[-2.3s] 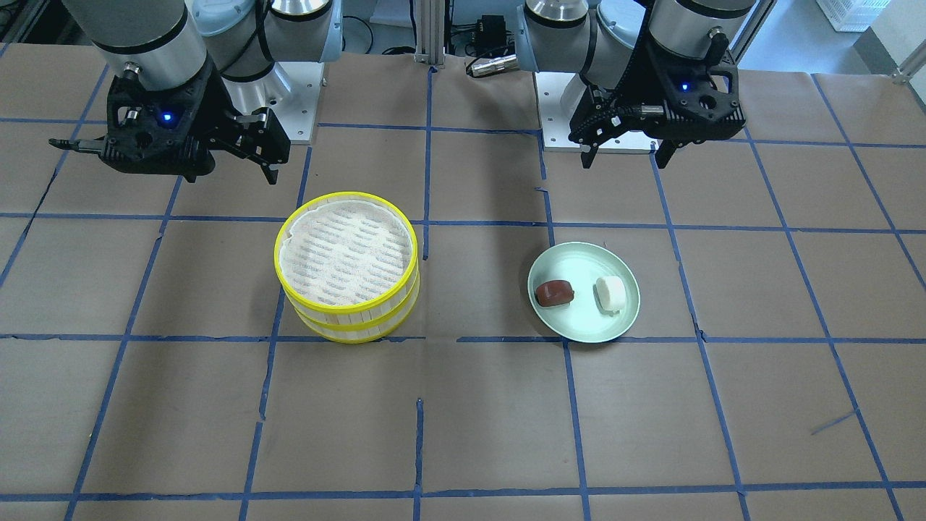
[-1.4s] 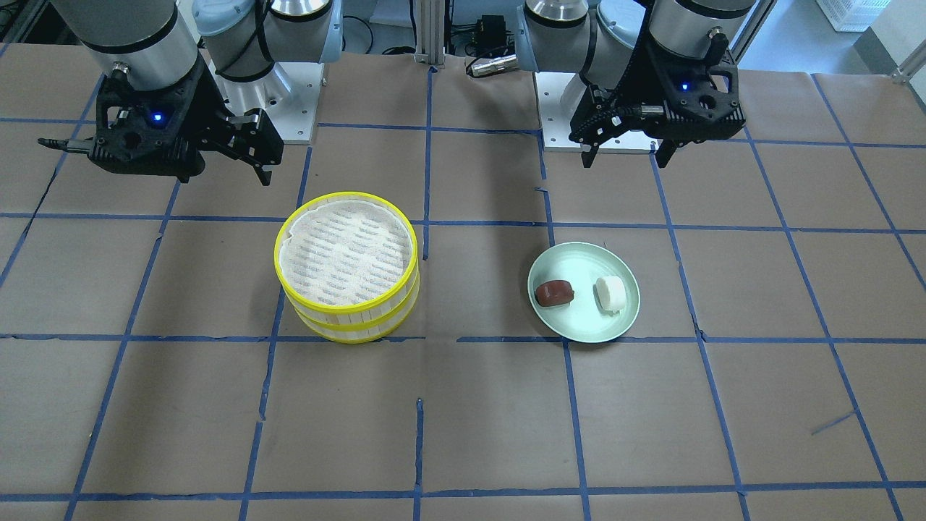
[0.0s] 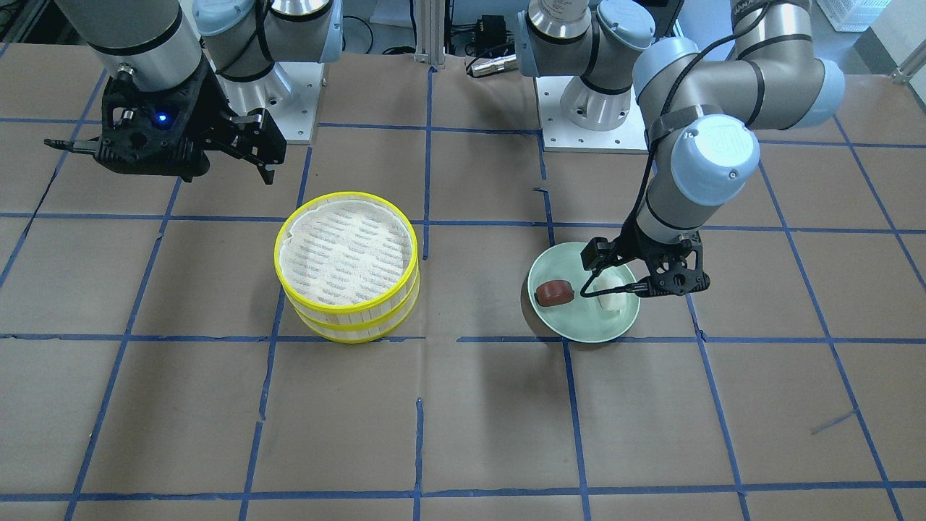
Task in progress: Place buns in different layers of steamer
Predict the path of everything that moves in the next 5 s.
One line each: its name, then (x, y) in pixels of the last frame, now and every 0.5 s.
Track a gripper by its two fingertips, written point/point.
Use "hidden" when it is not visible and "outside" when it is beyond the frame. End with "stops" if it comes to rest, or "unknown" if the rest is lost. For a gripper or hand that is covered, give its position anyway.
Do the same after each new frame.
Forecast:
yellow-rimmed steamer layer: (347, 259) (347, 259) (347, 259) (347, 259) (347, 259) (346, 260) (345, 262) (318, 253) (281, 240) (231, 206) (182, 172)
white bun: (611, 294) (611, 294) hidden hidden hidden hidden (582, 265) (566, 265) (544, 266) hidden hidden
robot's left gripper: (649, 264)/(596, 270) (644, 288)/(594, 294) (642, 293)/(594, 300) (629, 293)/(596, 297) (612, 300)/(607, 301) (611, 289)/(607, 289) (591, 259)/(586, 260) (580, 256)/(575, 257) (542, 256)/(537, 257) (463, 268)/(459, 269) (396, 279)/(393, 280)
robot's right gripper: (268, 178)/(195, 176) (269, 176)/(195, 174) (271, 183)/(199, 181) (285, 205)/(218, 205) (298, 227)/(241, 228) (304, 252)/(257, 253) (287, 258)/(270, 258) (274, 254)/(269, 254) (209, 234)/(204, 234) (97, 180)/(91, 180) (79, 166)/(73, 166)

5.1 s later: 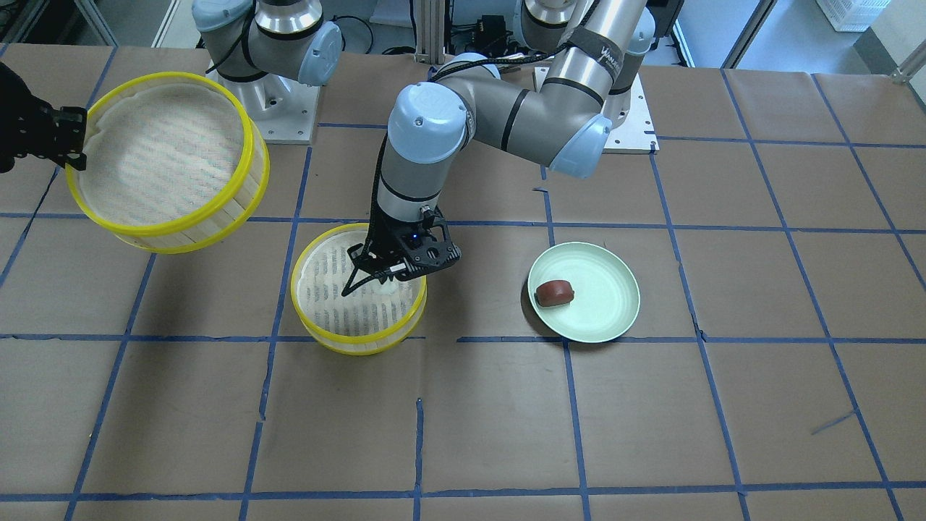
yellow-rimmed steamer layer: (168, 162) (170, 160) (175, 164) (179, 169) (236, 203) (320, 253) (334, 262) (347, 271) (351, 271) stops
white bun: hidden (394, 272) (386, 288) (377, 306) (373, 314) (373, 314) hidden hidden hidden hidden hidden
robot's left gripper: (386, 278)/(383, 279) (389, 267)/(358, 277) (402, 260)/(350, 273) (433, 281)/(378, 287) (558, 306)/(503, 305) (592, 290)/(543, 289) (585, 287)/(539, 288) (573, 289)/(540, 289) (562, 295)/(555, 295) (577, 298)/(571, 298) (571, 290)/(565, 290)
robot's right gripper: (81, 163)/(75, 164) (85, 159)/(79, 159) (82, 158)/(76, 158) (83, 160)/(77, 160) (143, 204)/(137, 205) (253, 252)/(248, 252) (272, 264)/(267, 264) (276, 272)/(271, 272) (284, 274)/(279, 274) stops

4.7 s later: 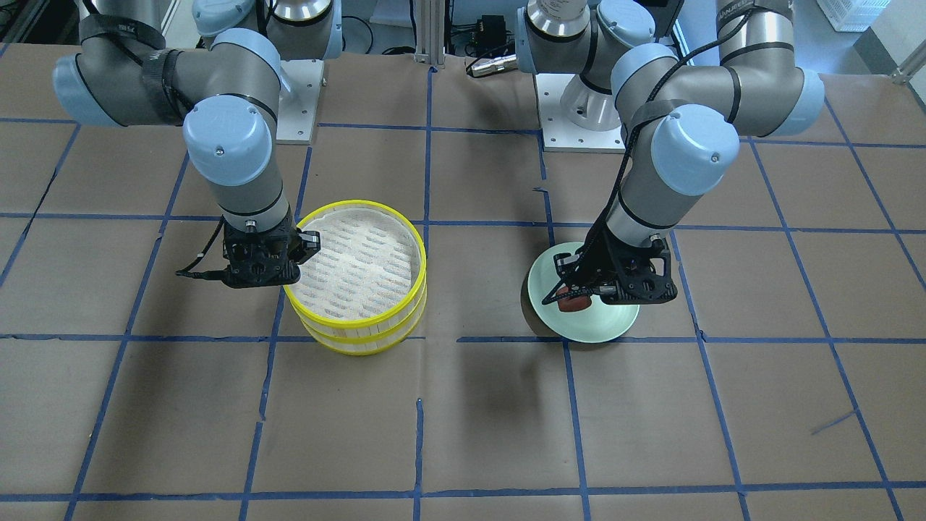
brown bun: (574, 301) (537, 293) (499, 285) (443, 279) (363, 276) (336, 283) (331, 295) stops
robot's left gripper: (579, 293)/(573, 293) (561, 288)/(555, 289) (530, 283)/(524, 284) (436, 259)/(430, 261) (356, 264)/(351, 266) (375, 261)/(327, 270) (411, 266)/(352, 272) (551, 281)/(488, 276) (668, 225)/(604, 223) (675, 199)/(611, 198) (674, 192)/(610, 191)
robot's right gripper: (286, 269)/(281, 270) (292, 269)/(274, 271) (277, 235)/(215, 238) (241, 183)/(168, 181) (242, 182)/(170, 178) (239, 183)/(168, 179) (239, 182)/(167, 178) (225, 185)/(150, 179) stops

